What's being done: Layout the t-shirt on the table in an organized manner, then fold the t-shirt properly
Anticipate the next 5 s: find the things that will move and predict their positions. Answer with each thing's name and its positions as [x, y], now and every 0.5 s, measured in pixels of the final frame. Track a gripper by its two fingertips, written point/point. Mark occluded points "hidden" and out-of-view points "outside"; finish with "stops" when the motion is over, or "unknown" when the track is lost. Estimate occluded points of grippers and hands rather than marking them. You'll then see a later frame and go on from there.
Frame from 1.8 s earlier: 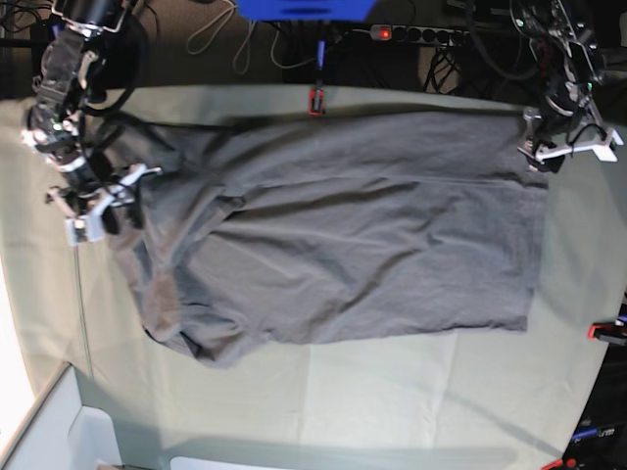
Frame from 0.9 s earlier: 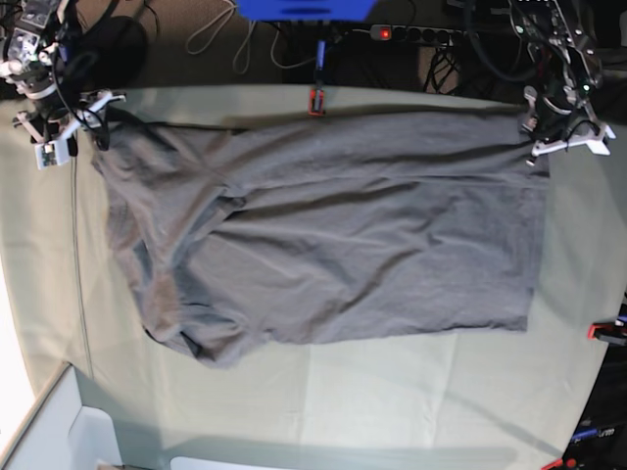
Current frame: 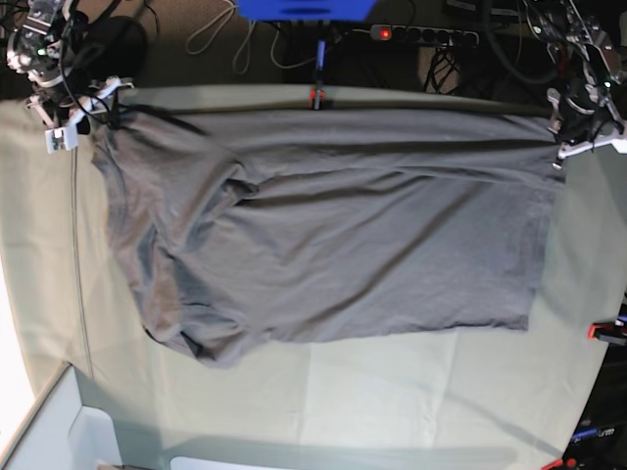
grey t-shirt: [320, 224] [319, 224] [319, 224] [319, 224] [319, 224] [319, 224] [319, 224] [319, 223] [317, 212] [314, 202] [312, 198]
robot's left gripper: [569, 142]/[569, 144] [585, 133]/[572, 163] [594, 222]/[581, 256] [564, 271]/[546, 301] [556, 264]/[533, 288] [541, 278]/[514, 297] [532, 279]/[516, 288] [522, 300]/[520, 301] [538, 283]/[537, 283] [531, 256]/[530, 257] [539, 239]/[527, 245]
robot's right gripper: [114, 128]/[90, 131] [91, 174]/[64, 178] [122, 303]/[99, 304] [150, 296]/[123, 297] [150, 295]/[123, 296] [155, 294]/[142, 294] [149, 290]/[147, 291] [147, 279]/[145, 279] [118, 261]/[116, 261] [117, 217]/[114, 218] [118, 205]/[113, 206]

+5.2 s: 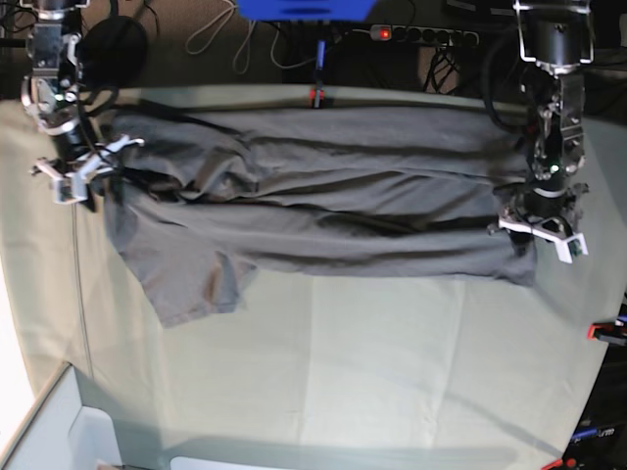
grey t-shirt: [312, 197] [312, 196] [312, 196] [312, 196] [312, 196] [311, 201] [311, 211] [316, 216] [316, 204] [317, 190] [317, 181]
robot's left gripper: [546, 241]/[521, 252] [549, 277]/[525, 290] [537, 274]/[514, 289] [523, 281]/[522, 281] [524, 279]/[523, 279] [525, 291]/[524, 292] [534, 329]/[533, 330] [536, 340]/[535, 340] [537, 313]/[536, 314] [536, 254]/[535, 255] [550, 228]/[549, 229]
robot's right gripper: [118, 205]/[96, 210] [101, 254]/[78, 256] [96, 278]/[73, 279] [133, 299]/[111, 301] [162, 287]/[141, 291] [152, 298]/[151, 298] [143, 366]/[142, 366] [129, 350]/[128, 351] [135, 278]/[133, 279] [143, 201]/[141, 202] [134, 180]/[132, 180]

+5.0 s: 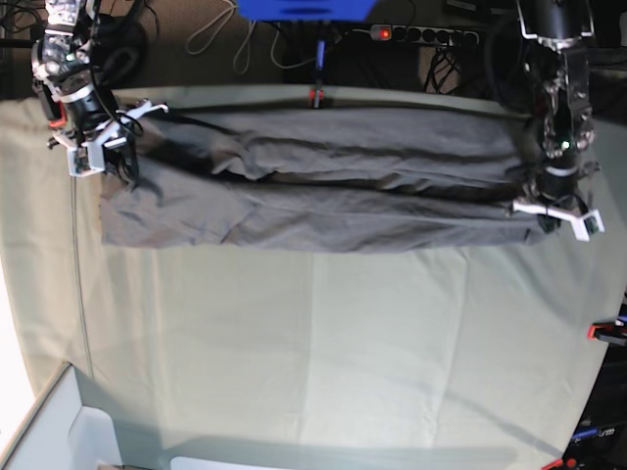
grey t-shirt: [317, 181] [316, 175] [316, 174] [316, 174] [316, 174] [316, 174] [311, 175] [289, 176] [263, 174] [257, 174] [253, 174]
robot's left gripper: [550, 228]/[549, 229] [552, 201]/[551, 201] [551, 190]/[541, 195] [562, 187]/[533, 201] [564, 179]/[523, 200] [558, 167]/[523, 186] [525, 186]/[515, 190] [470, 205]/[465, 206] [330, 188]/[325, 187] [280, 191]/[275, 190] [285, 193]/[259, 185]
robot's right gripper: [134, 180]/[132, 180] [126, 166]/[124, 167] [128, 157]/[126, 158] [124, 157]/[98, 161] [129, 155]/[103, 159] stops

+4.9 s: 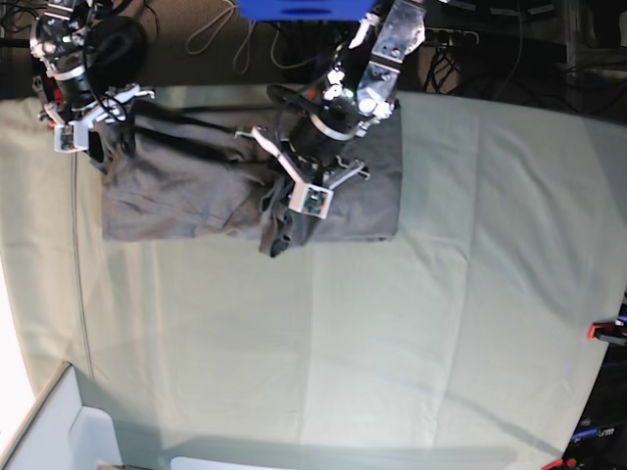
robot's left gripper: [279, 194]/[268, 191] [275, 202]/[236, 185] [280, 197]/[238, 178] [354, 210]/[321, 204] [247, 159]/[239, 153] [310, 204]/[301, 199] [322, 157]/[314, 152] [259, 189]/[251, 184] [402, 263]/[392, 262] [544, 238]/[535, 240] [545, 225]/[537, 228]
robot's right gripper: [131, 156]/[104, 159] [131, 156]/[105, 159] [131, 157]/[105, 160] [131, 156]/[105, 160] [128, 161]/[102, 165] [122, 167]/[96, 170] [123, 177]/[97, 179] [113, 179]/[81, 180] [123, 186]/[87, 185] [137, 176]/[104, 174] [146, 179]/[141, 180]

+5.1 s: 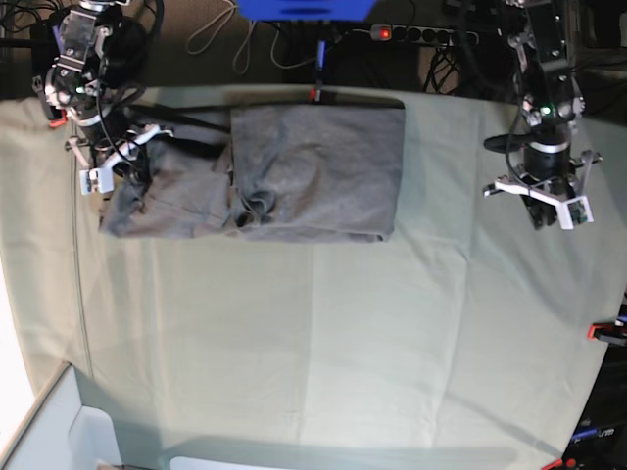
grey t-shirt: [256, 172] [254, 172] [254, 172] [254, 172] [254, 172] [255, 172] [272, 173] [305, 175] [321, 177] [327, 175] [331, 173]
robot's left gripper: [546, 223]/[538, 225] [550, 227]/[541, 229] [549, 226]/[541, 229] [549, 221]/[540, 223] [549, 222]/[540, 224] [549, 222]/[541, 225] [554, 226]/[546, 229] [553, 208]/[544, 210] [580, 190]/[572, 193] [580, 184]/[572, 187] [573, 193]/[565, 196]
robot's right gripper: [143, 181]/[139, 181] [135, 196]/[130, 197] [146, 174]/[108, 179] [151, 181]/[112, 183] [155, 176]/[123, 179] [144, 176]/[140, 177] [180, 198]/[175, 199] [280, 196]/[275, 199] [355, 188]/[351, 192] [395, 165]/[373, 193] [309, 187]/[283, 210]

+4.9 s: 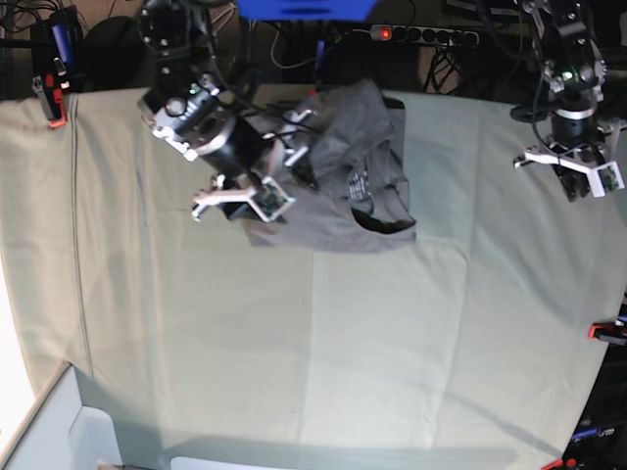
robot's left gripper: [580, 193]/[572, 196] [500, 176]/[477, 184] [423, 134]/[395, 143] [386, 137]/[358, 144] [373, 142]/[365, 144] [396, 160]/[393, 160] [408, 158]/[404, 158] [419, 132]/[378, 136] [438, 178]/[391, 186] [403, 182]/[357, 189] [365, 176]/[358, 176]
robot's right gripper: [314, 192]/[286, 216] [283, 184]/[256, 204] [262, 188]/[235, 207] [262, 185]/[235, 204] [259, 184]/[232, 203] [259, 186]/[232, 205] [258, 186]/[231, 205] [258, 184]/[231, 203] [258, 179]/[231, 198] [254, 171]/[228, 190] [254, 173]/[228, 192]

